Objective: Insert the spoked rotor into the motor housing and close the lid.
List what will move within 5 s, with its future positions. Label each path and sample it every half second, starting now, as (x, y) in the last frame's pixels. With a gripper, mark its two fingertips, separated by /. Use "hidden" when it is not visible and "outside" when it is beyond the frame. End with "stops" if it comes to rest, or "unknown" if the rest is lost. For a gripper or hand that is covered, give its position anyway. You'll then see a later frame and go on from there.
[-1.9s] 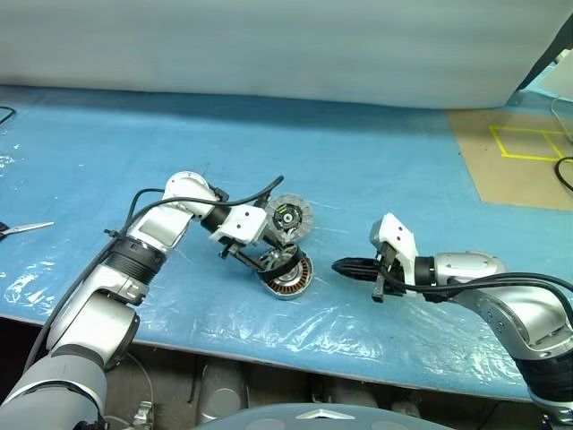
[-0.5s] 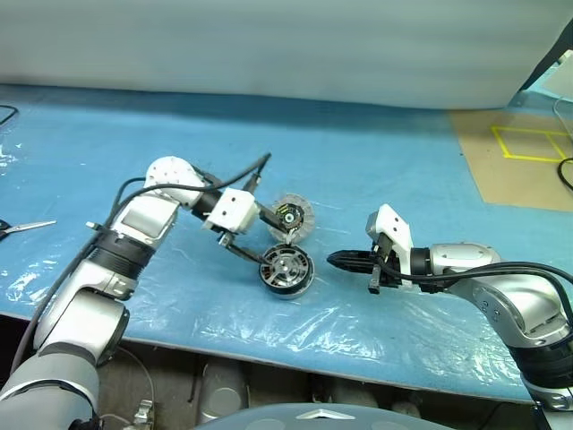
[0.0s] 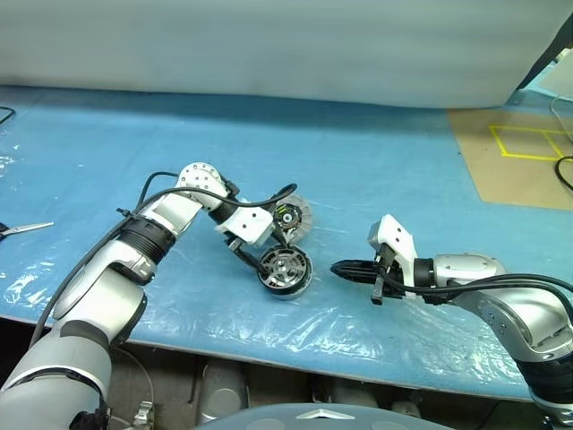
round motor housing: (286, 273) (286, 273) (286, 272) (284, 272) (283, 271) (282, 271) (281, 271) (273, 272) (277, 271) stops
left gripper: (268, 275)/(288, 248) (269, 275)/(292, 250) (271, 262)/(285, 254) (272, 257)/(286, 247) (272, 256)/(284, 246) (272, 243)/(282, 233) (274, 219)/(283, 208) (170, 135)/(165, 130) (157, 238)/(152, 236) (238, 185)/(234, 183) (269, 178)/(266, 176)
right gripper: (330, 270)/(333, 266) (330, 268)/(333, 264) (330, 267)/(333, 264) (329, 267)/(332, 264) (329, 266)/(331, 263) (323, 261)/(326, 257) (315, 253)/(319, 249) (281, 250)/(284, 246) (273, 263)/(276, 260) (289, 246)/(293, 242) (299, 245)/(303, 242)

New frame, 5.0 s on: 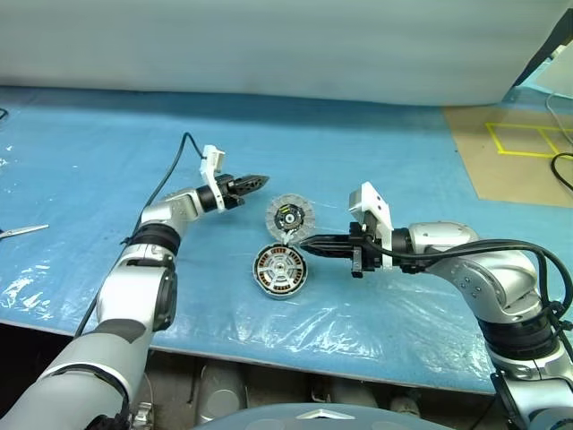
round silver lid: (290, 218) (292, 219) (292, 235) (281, 277) (278, 275) (277, 273) (274, 271) stops
left gripper: (269, 178)/(266, 176) (292, 213)/(290, 208) (304, 221)/(301, 215) (289, 256)/(290, 247) (276, 224)/(271, 215) (250, 242)/(245, 234) (249, 242)/(243, 234) (225, 237)/(219, 230) (223, 239)/(216, 233) (238, 252)/(232, 244) (251, 262)/(246, 254)
right gripper: (299, 245)/(303, 242) (312, 250)/(315, 246) (319, 251)/(323, 246) (323, 254)/(327, 245) (296, 273)/(301, 240) (277, 292)/(279, 248) (272, 285)/(277, 249) (269, 283)/(273, 248) (267, 278)/(273, 245) (267, 281)/(272, 247) (268, 283)/(271, 248)

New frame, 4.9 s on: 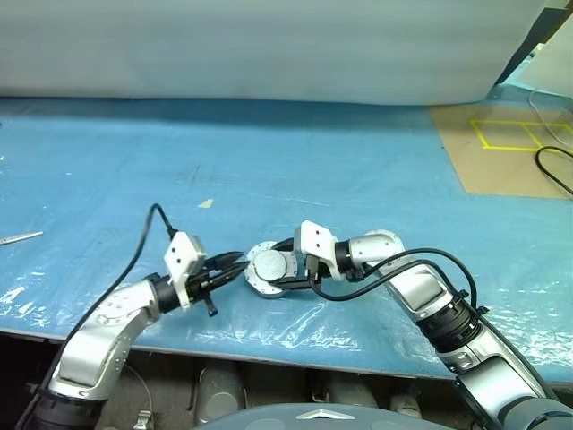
round silver lid: (271, 268) (272, 268) (272, 268) (273, 267) (274, 265) (274, 265) (274, 265) (273, 264) (273, 262) (270, 259) (253, 208)
round motor housing: (271, 271) (272, 271) (272, 271) (273, 271) (274, 270) (274, 270) (274, 269) (273, 268) (273, 267) (270, 263) (253, 212)
left gripper: (250, 262)/(244, 254) (257, 262)/(254, 256) (255, 264)/(252, 260) (255, 265)/(252, 262) (257, 263)/(254, 261) (257, 263)/(254, 260) (257, 262)/(254, 259) (256, 260)/(254, 258) (255, 260)/(252, 257) (233, 222)/(230, 220) (216, 200)/(213, 207)
right gripper: (268, 283)/(270, 248) (268, 282)/(272, 247) (269, 282)/(272, 247) (269, 281)/(275, 244) (270, 279)/(278, 239) (300, 262)/(305, 252) (296, 263)/(301, 266) (282, 267)/(287, 272) (286, 263)/(290, 270) (284, 260)/(288, 266) (271, 211)/(276, 219)

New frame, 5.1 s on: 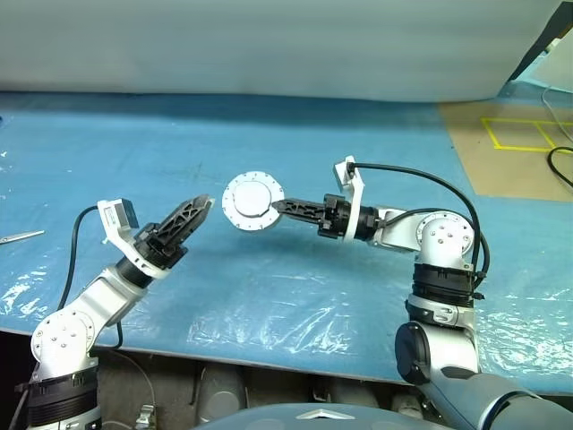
round silver lid: (253, 201) (250, 201) (247, 201) (246, 197) (249, 196) (186, 167) (177, 191) (161, 194) stops
round motor housing: (253, 205) (250, 205) (247, 205) (246, 202) (249, 201) (187, 171) (178, 196) (163, 200) stops
left gripper: (210, 195)/(214, 201) (229, 186)/(228, 194) (247, 176)/(243, 187) (248, 174)/(244, 185) (251, 175)/(246, 185) (183, 146)/(184, 158) (176, 175)/(177, 188) (120, 189)/(119, 201) (153, 202)/(148, 205) (209, 214)/(198, 205) (265, 226)/(248, 204)
right gripper: (271, 204)/(276, 211) (269, 199)/(274, 206) (266, 193)/(271, 200) (266, 191)/(271, 197) (262, 186)/(269, 194) (268, 185)/(275, 193) (265, 193)/(271, 198) (265, 194)/(271, 199) (271, 198)/(280, 196) (282, 203)/(294, 193) (293, 208)/(308, 190)

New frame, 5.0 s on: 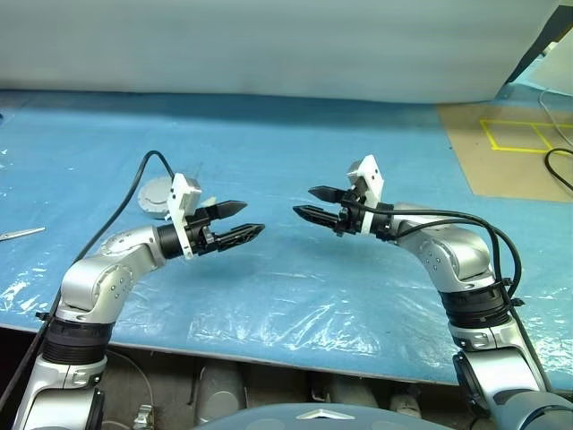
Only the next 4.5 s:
left gripper: (265, 226)/(248, 204) (255, 221)/(235, 199) (253, 214)/(231, 193) (253, 212)/(230, 192) (240, 199)/(211, 187) (224, 190)/(188, 187) (218, 192)/(181, 190) (222, 187)/(184, 185) (225, 189)/(188, 185) (227, 190)/(192, 185)
right gripper: (293, 208)/(308, 190) (290, 214)/(310, 191) (289, 217)/(309, 196) (292, 209)/(313, 187) (314, 198)/(341, 180) (335, 192)/(367, 181) (330, 188)/(363, 178) (323, 192)/(356, 181) stops

